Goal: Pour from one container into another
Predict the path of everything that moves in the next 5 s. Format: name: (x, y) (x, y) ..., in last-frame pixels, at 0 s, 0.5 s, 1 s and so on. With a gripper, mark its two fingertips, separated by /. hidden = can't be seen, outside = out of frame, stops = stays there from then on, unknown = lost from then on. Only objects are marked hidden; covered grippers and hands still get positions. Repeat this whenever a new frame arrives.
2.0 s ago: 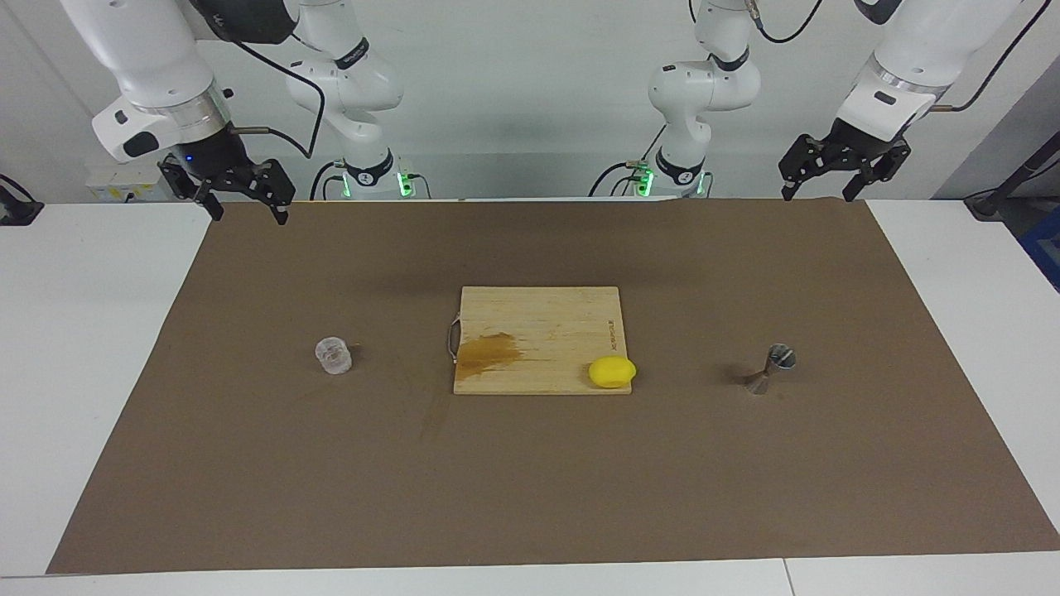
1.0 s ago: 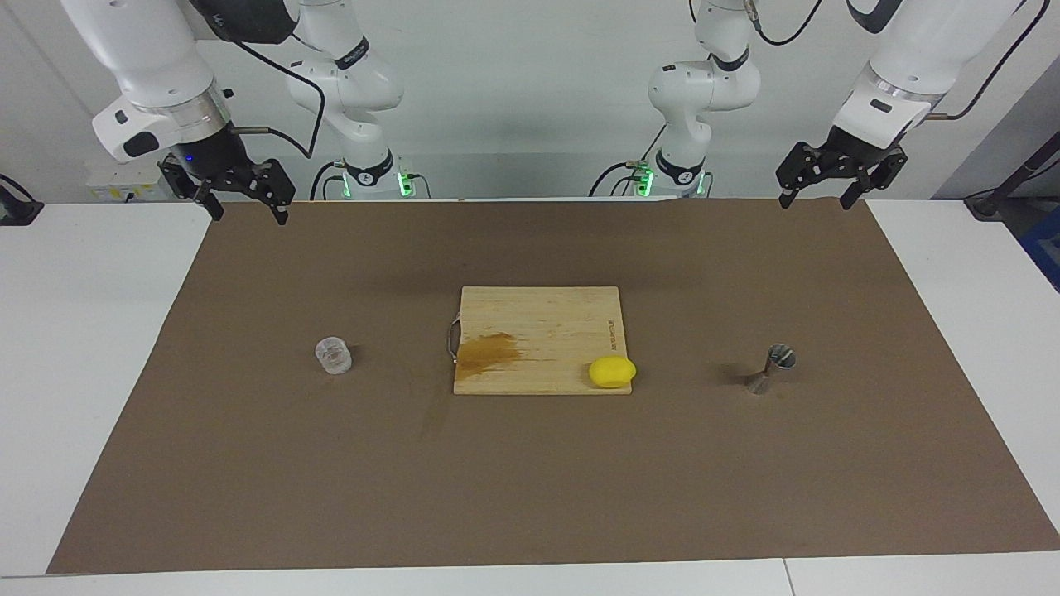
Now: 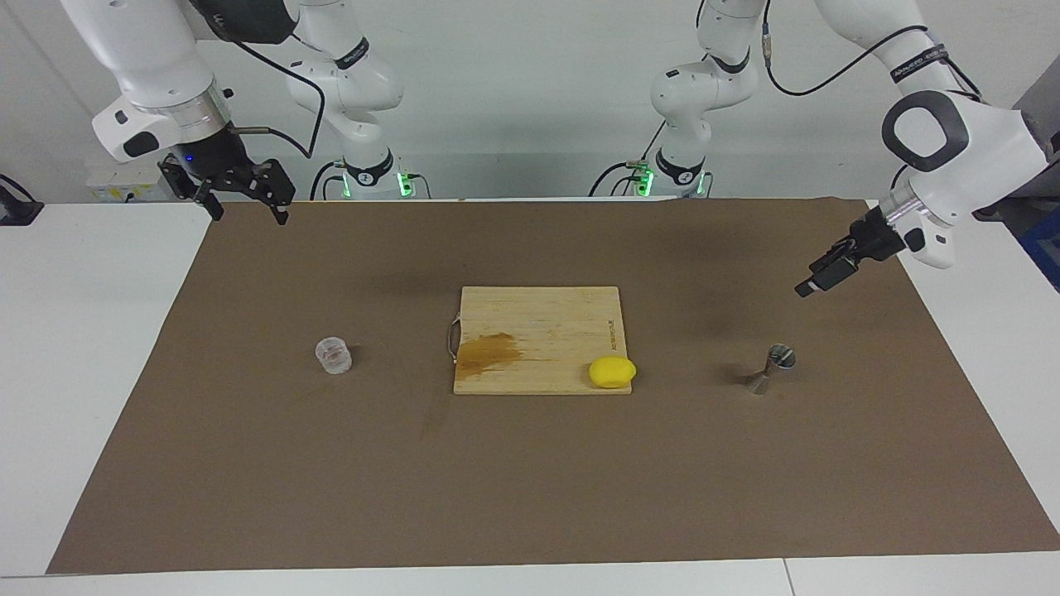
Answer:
metal jigger: (772, 369) (772, 369) (772, 369) (772, 369) (772, 369) (772, 369) (770, 370) (767, 371) (709, 360) (603, 330) (518, 315)
robot's left gripper: (800, 291)/(812, 270) (821, 317)/(792, 282) (821, 336)/(781, 303) (814, 357)/(773, 326) (805, 366)/(763, 336) (797, 368)/(761, 342) (793, 368)/(763, 347) (787, 367)/(765, 350) (737, 362)/(716, 341) (612, 326)/(598, 301) (522, 317)/(511, 294)
robot's right gripper: (221, 215)/(281, 219) (221, 215)/(281, 219) (221, 215)/(281, 219) (221, 215)/(281, 219) (221, 215)/(281, 219) (221, 215)/(281, 219) (221, 215)/(281, 219) (221, 215)/(281, 219) (228, 213)/(280, 226) (258, 223)/(286, 251) (280, 268)/(286, 307)

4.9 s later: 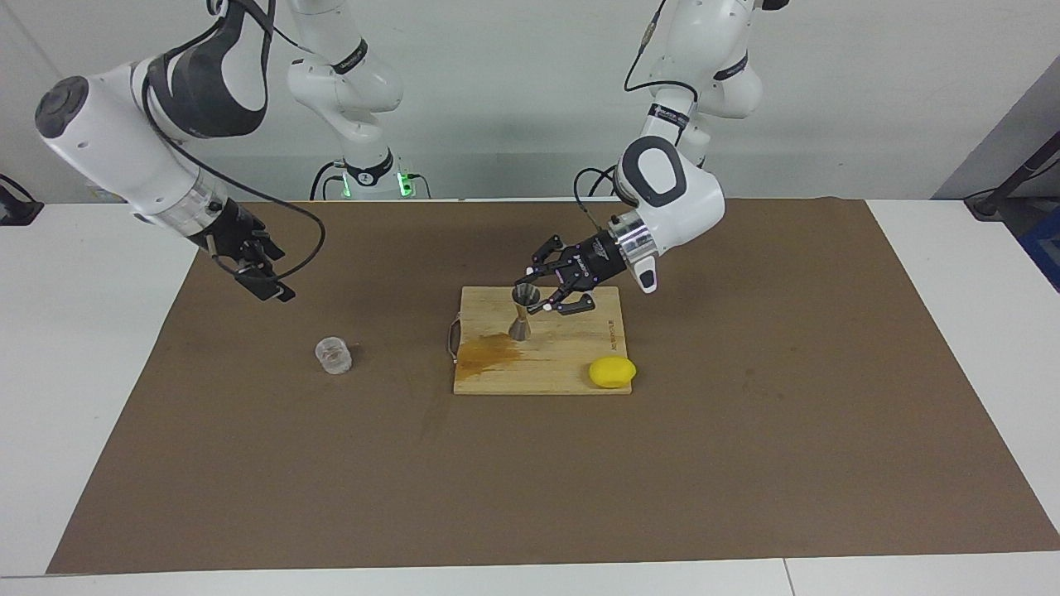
small clear cup: (333, 354) (333, 354) (333, 354) (333, 354) (333, 354) (333, 354) (333, 353) (334, 352) (362, 343) (414, 329) (439, 322)
metal jigger: (523, 311) (498, 327) stops
robot's left gripper: (530, 312)/(519, 289) (503, 326)/(493, 304) (504, 331)/(494, 310) (500, 329)/(490, 308) (506, 334)/(492, 307) (509, 335)/(489, 296) (521, 328)/(497, 288) (615, 337)/(585, 305) (725, 344)/(696, 324) (755, 313)/(759, 292) (736, 279)/(773, 266)
robot's right gripper: (280, 258)/(289, 296) (277, 299)/(276, 341) (289, 330)/(275, 372) (311, 330)/(296, 371) (333, 333)/(317, 373) (342, 339)/(327, 378) (346, 341)/(332, 378) (344, 350)/(336, 371) (375, 341)/(370, 362) (421, 326)/(420, 348) (450, 317)/(451, 338)

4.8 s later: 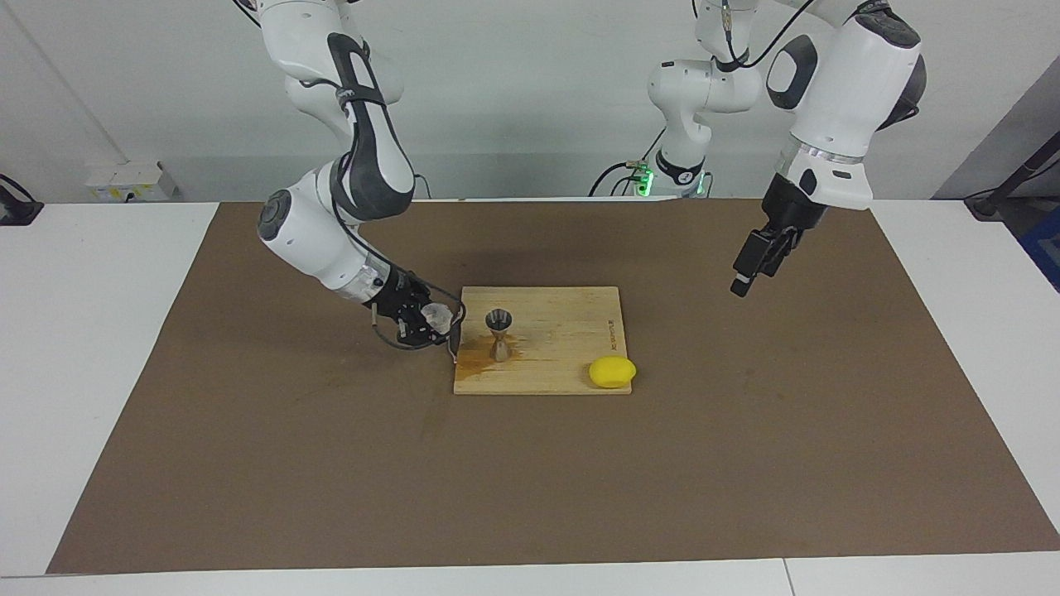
small clear cup: (436, 321) (446, 322) (457, 325) (466, 326) stops
robot's left gripper: (741, 292)/(768, 274) (740, 257)/(787, 253) (768, 225)/(818, 222) (784, 206)/(836, 204) stops
robot's right gripper: (441, 320)/(442, 341) (454, 318)/(454, 340) (459, 330)/(457, 352) (469, 327)/(468, 349) (468, 328)/(469, 348) (473, 325)/(478, 345) (473, 325)/(481, 343) (470, 326)/(480, 343) (474, 324)/(485, 341) stops

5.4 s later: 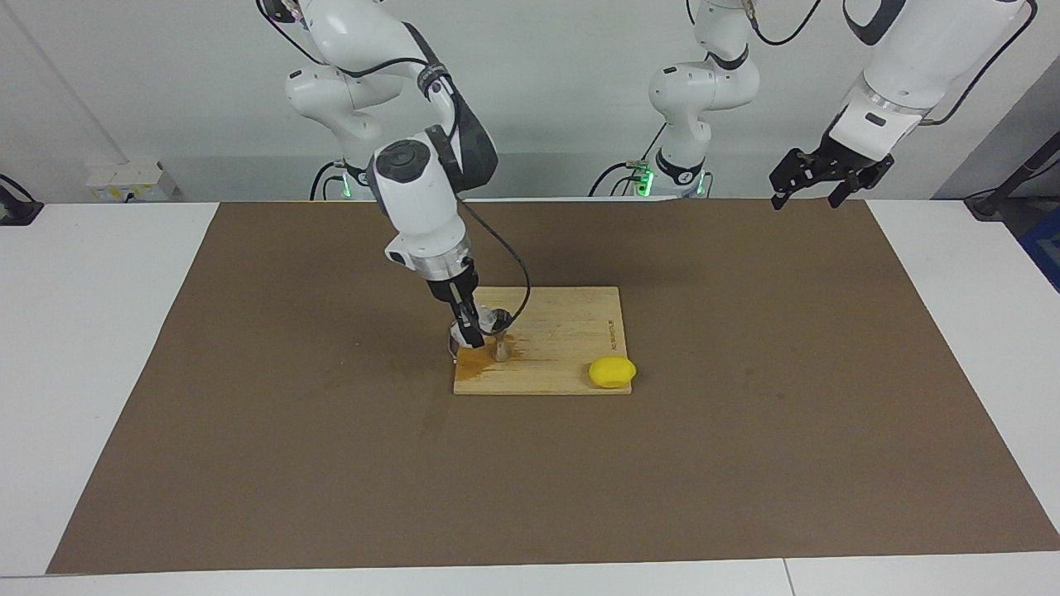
small clear cup: (472, 326) (430, 340) (385, 348) (359, 352) (341, 356) stops
robot's right gripper: (473, 325)/(478, 345) (440, 340)/(437, 362) (387, 345)/(381, 368) (348, 353)/(343, 374) (350, 341)/(341, 380) (338, 321)/(336, 357) (292, 310)/(331, 322) (227, 259)/(283, 264) (206, 206)/(267, 213) (227, 210)/(288, 214) (233, 211)/(293, 215)

